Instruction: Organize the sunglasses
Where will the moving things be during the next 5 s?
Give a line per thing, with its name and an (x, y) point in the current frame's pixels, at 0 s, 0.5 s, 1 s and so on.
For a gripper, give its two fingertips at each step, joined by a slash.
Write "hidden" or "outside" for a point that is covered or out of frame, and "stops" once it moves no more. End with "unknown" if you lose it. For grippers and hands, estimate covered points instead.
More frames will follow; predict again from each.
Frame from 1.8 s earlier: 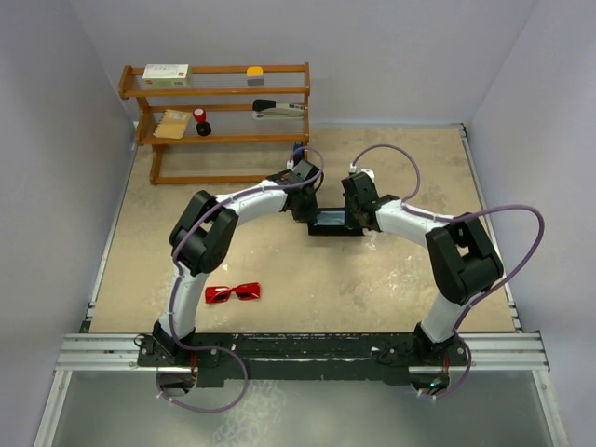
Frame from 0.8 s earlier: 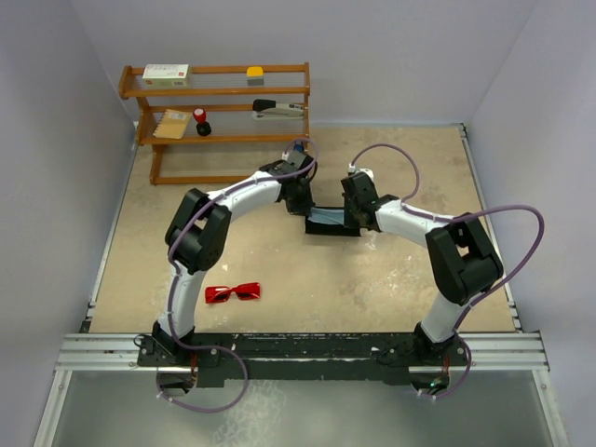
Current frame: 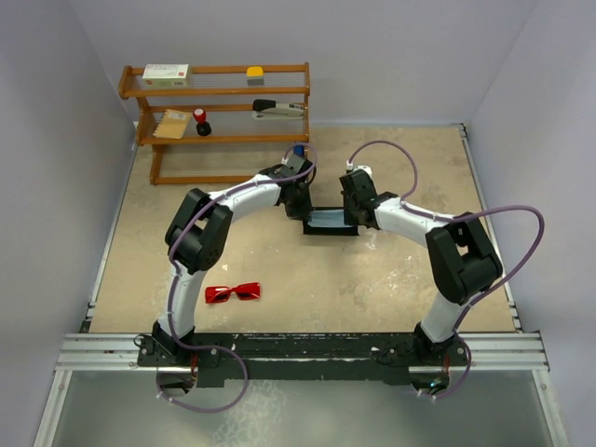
robot's left gripper: (309, 219)/(310, 219) (309, 219)/(310, 219) (311, 219)/(312, 219) (311, 217)/(312, 217) (307, 215)/(312, 214) (300, 212)/(309, 210) (301, 204)/(303, 204) (305, 188)/(306, 188) (308, 190)/(309, 190) (306, 198)/(307, 198) (303, 210)/(304, 211)
robot's right gripper: (352, 218)/(352, 218) (352, 221)/(352, 221) (352, 220)/(352, 220) (351, 218)/(351, 218) (351, 217)/(352, 217) (349, 211)/(352, 211) (352, 208)/(353, 208) (350, 228)/(350, 228) (344, 238)/(344, 238) (337, 232)/(337, 232) (338, 230)/(338, 230)

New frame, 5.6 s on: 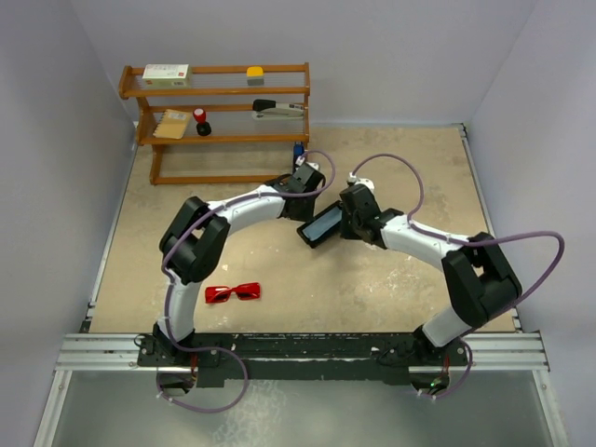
black glasses case: (324, 223) (330, 229) (332, 232) (332, 232) (332, 232) (332, 232) (334, 234) (338, 235) stops
light blue cleaning cloth: (323, 223) (329, 229) (331, 231) (331, 231) (331, 231) (331, 231) (331, 233) stops
robot's left gripper: (307, 219)/(308, 219) (310, 229)/(311, 230) (316, 228)/(317, 228) (310, 223)/(311, 223) (269, 205)/(270, 205) (269, 215)/(270, 215) (270, 214)/(271, 214) (271, 215)/(272, 215) (271, 212)/(272, 212) (242, 209)/(248, 207) (213, 220)/(216, 219)
robot's right gripper: (345, 231)/(345, 231) (350, 234)/(350, 234) (353, 236)/(353, 236) (355, 230)/(355, 230) (336, 240)/(336, 240) (327, 243)/(327, 243) (337, 260)/(337, 260) (347, 258)/(347, 258) (345, 250)/(346, 250) (307, 249)/(310, 248) (269, 282)/(269, 282)

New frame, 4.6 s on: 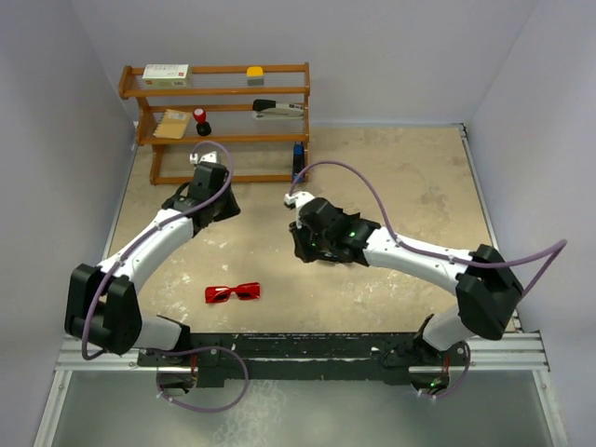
robot's left gripper: (232, 210)/(238, 208) (207, 222)/(208, 222) (202, 231)/(203, 231) (201, 233)/(202, 232) (201, 234)/(202, 234) (200, 235)/(204, 233) (198, 234)/(202, 231) (197, 234)/(201, 232) (197, 234)/(201, 232) (198, 234)/(202, 231) (185, 241)/(196, 232)
robot's right gripper: (295, 253)/(297, 252) (265, 295)/(265, 295) (251, 307)/(251, 307) (253, 293)/(253, 293) (252, 265)/(252, 265) (252, 269)/(256, 266) (250, 274)/(250, 274) (241, 270)/(241, 270) (254, 279)/(254, 279) (254, 284)/(256, 282) (242, 287)/(249, 280)

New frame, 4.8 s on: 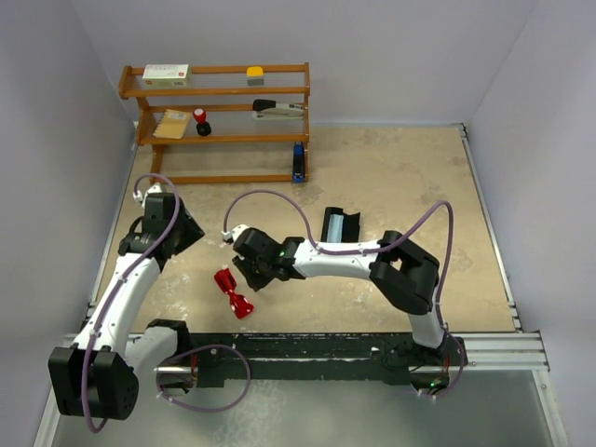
red sunglasses: (234, 292) (234, 292) (234, 292) (234, 293) (234, 293) (254, 289) (295, 260) (333, 236) (345, 230) (339, 230) (335, 228)
robot's left gripper: (191, 240)/(202, 232) (179, 246)/(190, 236) (179, 247)/(189, 237) (180, 247)/(189, 236) (180, 247)/(189, 236) (178, 247)/(188, 236) (187, 241)/(197, 231) (223, 228)/(234, 221) (243, 224)/(255, 218) stops
robot's right gripper: (250, 284)/(255, 280) (231, 291)/(238, 283) (230, 296)/(237, 289) (231, 296)/(236, 290) (232, 293)/(232, 293) (252, 290)/(252, 290) (293, 252)/(293, 252) (331, 235)/(331, 235) (339, 230)/(339, 230) (331, 228)/(331, 228) (328, 227)/(328, 227)

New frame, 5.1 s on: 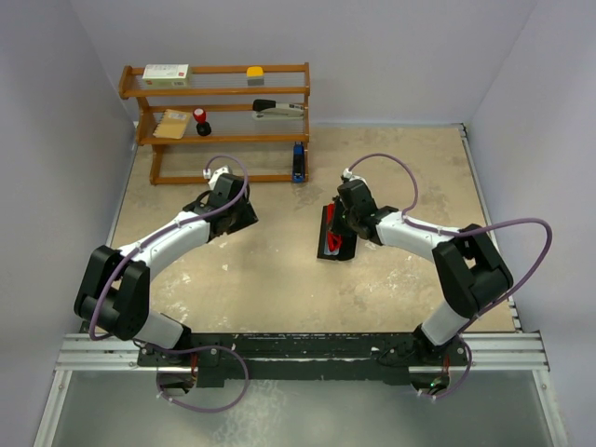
robot's left gripper: (243, 224)/(255, 218) (244, 224)/(256, 219) (243, 225)/(255, 220) (243, 226)/(254, 221) (244, 226)/(255, 221) (262, 219)/(263, 219) (290, 221)/(290, 221) (308, 227)/(309, 227) stops
robot's right gripper: (328, 227)/(328, 227) (331, 225)/(331, 225) (330, 226)/(330, 226) (326, 226)/(328, 226) (328, 224)/(334, 225) (336, 221)/(338, 221) (341, 223)/(341, 223) (340, 230)/(340, 230) (338, 230)/(338, 230) (337, 225)/(337, 225) (333, 227)/(333, 227)

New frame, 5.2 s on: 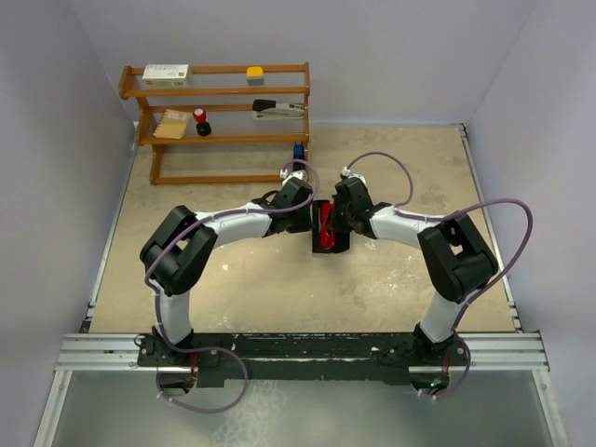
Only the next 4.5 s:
robot's right gripper: (331, 224)/(331, 224) (329, 223)/(329, 223) (324, 221)/(324, 221) (324, 220)/(324, 220) (317, 225)/(317, 225) (323, 226)/(323, 226) (326, 225)/(326, 225) (329, 217)/(329, 217) (328, 222)/(328, 222) (327, 221)/(327, 221)

